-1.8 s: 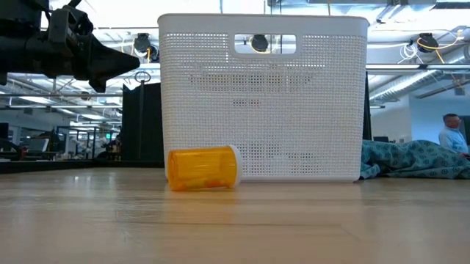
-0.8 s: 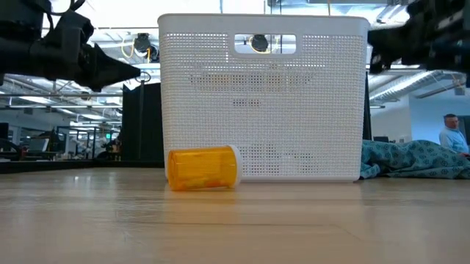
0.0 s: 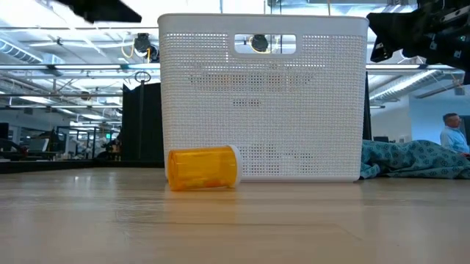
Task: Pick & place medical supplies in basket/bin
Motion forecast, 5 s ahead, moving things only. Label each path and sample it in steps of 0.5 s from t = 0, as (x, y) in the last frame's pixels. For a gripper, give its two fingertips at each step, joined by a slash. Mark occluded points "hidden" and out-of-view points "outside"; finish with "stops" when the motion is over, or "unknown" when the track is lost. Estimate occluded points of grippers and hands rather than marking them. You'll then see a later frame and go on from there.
orange pill bottle with white cap: (204, 168) (204, 168) (204, 168) (204, 168) (204, 168) (205, 168) (191, 105) (156, 21) (119, 10) (97, 3) hidden
robot's left gripper: (142, 24)/(143, 24) outside (197, 63)/(207, 51) (187, 113)/(198, 113) (196, 143)/(208, 145) (191, 175)/(198, 180) (190, 175)/(192, 177) outside outside (117, 26)/(113, 17) (189, 6)/(192, 0)
robot's right gripper: (360, 40)/(360, 40) (360, 41)/(360, 41) (360, 41)/(360, 41) (360, 42)/(360, 42) (359, 45)/(359, 45) (359, 45)/(359, 45) (359, 45)/(359, 45) (359, 46)/(359, 46) (359, 45)/(359, 45) (360, 39)/(360, 39) (364, 23)/(364, 23)

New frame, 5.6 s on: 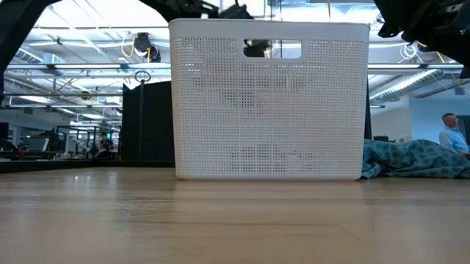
robot's left gripper: (255, 111)/(258, 109) (246, 120)/(252, 119) (205, 24)/(202, 17) (121, 30)/(121, 29) (99, 36)/(99, 36) (103, 53)/(103, 53) (106, 62)/(104, 61) stops
robot's right gripper: (366, 18)/(366, 18) (365, 20)/(365, 20) (363, 27)/(363, 27) (356, 39)/(356, 39) (350, 62)/(350, 62) (351, 66)/(351, 66) stops

